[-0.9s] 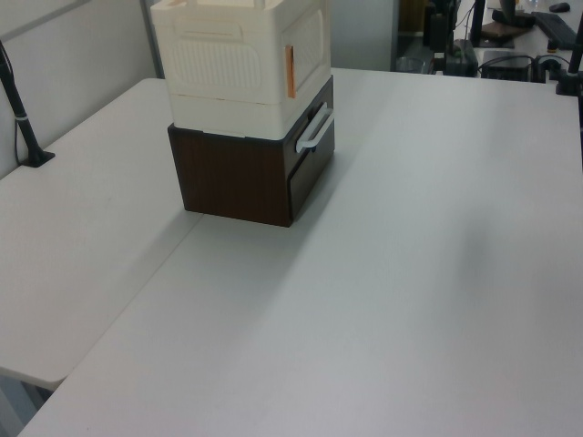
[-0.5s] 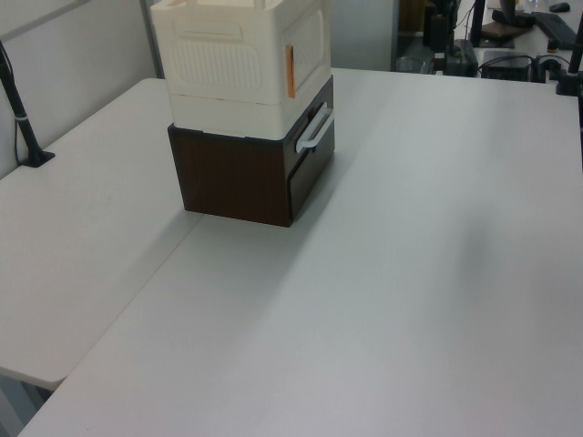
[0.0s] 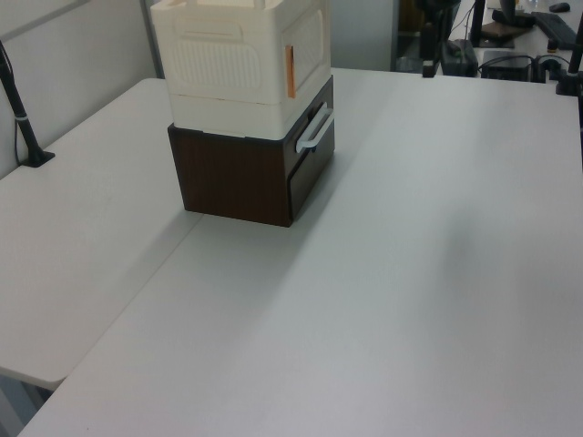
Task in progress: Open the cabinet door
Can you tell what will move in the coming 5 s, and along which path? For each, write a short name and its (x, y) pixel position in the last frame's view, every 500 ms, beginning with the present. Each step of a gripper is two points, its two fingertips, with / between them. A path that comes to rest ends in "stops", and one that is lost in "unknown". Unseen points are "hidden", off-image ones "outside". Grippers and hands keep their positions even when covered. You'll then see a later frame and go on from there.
cream cabinet door with orange handle: (305, 51) (305, 51) (305, 51) (305, 51) (305, 51) (313, 52) (322, 53) (324, 53) (324, 53) (341, 51) (366, 45)
gripper: (440, 57)/(432, 77) (370, 68)/(361, 88) (313, 59)/(296, 74) (296, 52)/(283, 66) (293, 56)/(287, 63) (307, 61)/(304, 66) (369, 52)/(358, 70) outside/(337, 10) (307, 23)/(293, 40) (320, 39)/(309, 58) (358, 36)/(348, 55)

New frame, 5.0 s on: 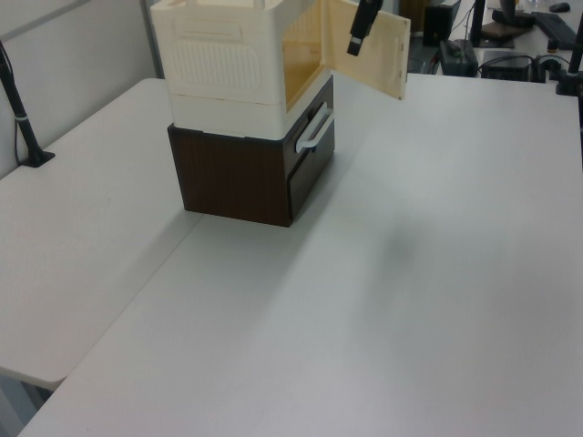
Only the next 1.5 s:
cream cabinet door with orange handle: (367, 45) (382, 22) (386, 33) (386, 28)
gripper: (360, 36)/(350, 55) (406, 29)/(393, 46) (414, 45)/(401, 62) (429, 50)/(416, 66)

